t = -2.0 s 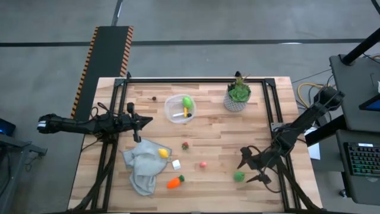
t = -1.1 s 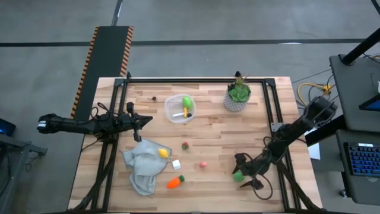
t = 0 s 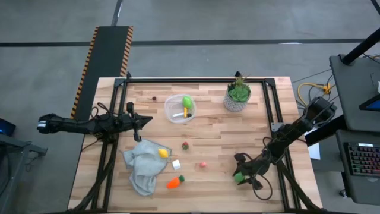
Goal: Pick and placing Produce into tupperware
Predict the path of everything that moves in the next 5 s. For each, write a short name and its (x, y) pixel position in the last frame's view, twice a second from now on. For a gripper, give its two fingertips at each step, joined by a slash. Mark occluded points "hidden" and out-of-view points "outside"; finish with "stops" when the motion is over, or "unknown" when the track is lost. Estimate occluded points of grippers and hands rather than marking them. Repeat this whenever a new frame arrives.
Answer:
green toy cucumber: (239, 177) (230, 165) (210, 140) (198, 126) (186, 113) (176, 102) (177, 102) (179, 106) (184, 111) stops
robot's right gripper: (237, 184)/(233, 177) (226, 172)/(223, 165) (204, 144)/(204, 136) (185, 117)/(185, 110) (173, 105)/(174, 99) (172, 107)/(173, 101) (172, 107)/(173, 101) (171, 106)/(172, 98) (177, 99)/(176, 90) (197, 121)/(193, 111) (207, 145)/(203, 135)

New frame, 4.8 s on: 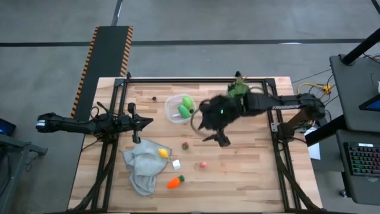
small pink toy fruit: (203, 165) (203, 165) (203, 165) (203, 165) (203, 165) (203, 164) (201, 162) (189, 154) (180, 136) (181, 113) (185, 108)
robot's right gripper: (204, 141)/(199, 130) (206, 155)/(203, 146) (204, 162)/(201, 152) (202, 169)/(199, 160) (203, 170)/(200, 161) (203, 168)/(201, 162) (201, 167)/(201, 165) (188, 164)/(187, 163) (177, 140)/(176, 139) (181, 109)/(181, 107) (185, 111)/(185, 110)

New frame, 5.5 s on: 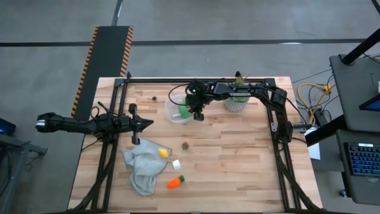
robot's left gripper: (153, 122)/(153, 122) (153, 122)/(153, 122) (153, 122)/(153, 122) (153, 122)/(153, 122) (153, 121)/(153, 121) (153, 122)/(153, 122) (154, 122)/(154, 122) (148, 97)/(155, 107) (151, 84)/(158, 95) (155, 92)/(159, 100) (152, 94)/(155, 103)
robot's right gripper: (189, 111)/(189, 109) (189, 112)/(189, 108) (193, 117)/(192, 112) (212, 132)/(212, 129) (227, 135)/(226, 133) (237, 132)/(237, 130) stops

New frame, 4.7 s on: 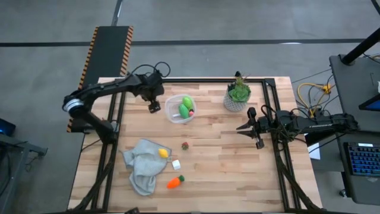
robot's left gripper: (153, 95)/(157, 104) (153, 94)/(156, 102) (156, 95)/(157, 104) (155, 95)/(156, 104) (155, 95)/(156, 104) (155, 96)/(156, 103) (156, 98)/(156, 99) (154, 99)/(154, 99) (159, 98)/(159, 98) (174, 92)/(174, 92) (176, 101)/(176, 101)

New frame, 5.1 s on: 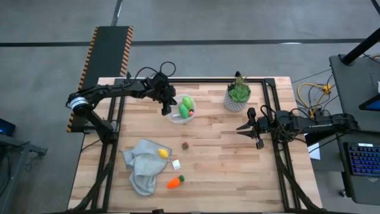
robot's left gripper: (176, 101)/(176, 101) (176, 99)/(176, 102) (179, 102)/(179, 107) (187, 116)/(184, 127) (189, 129)/(185, 141) (187, 135)/(186, 147) (188, 139)/(186, 151) (189, 139)/(186, 150) (188, 138)/(186, 148) (188, 139)/(187, 148) (188, 140)/(187, 145)

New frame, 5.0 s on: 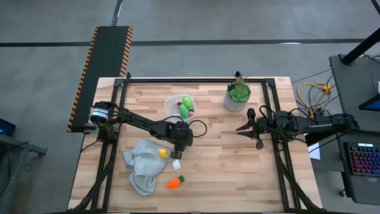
robot's left gripper: (188, 140)/(187, 145) (188, 140)/(187, 145) (190, 135)/(189, 140) (183, 119)/(183, 124) (175, 106)/(176, 110) (174, 104)/(175, 109) (174, 107)/(175, 113) (175, 123)/(174, 132) (168, 139)/(166, 152) (168, 146)/(163, 158) (167, 147)/(161, 158)

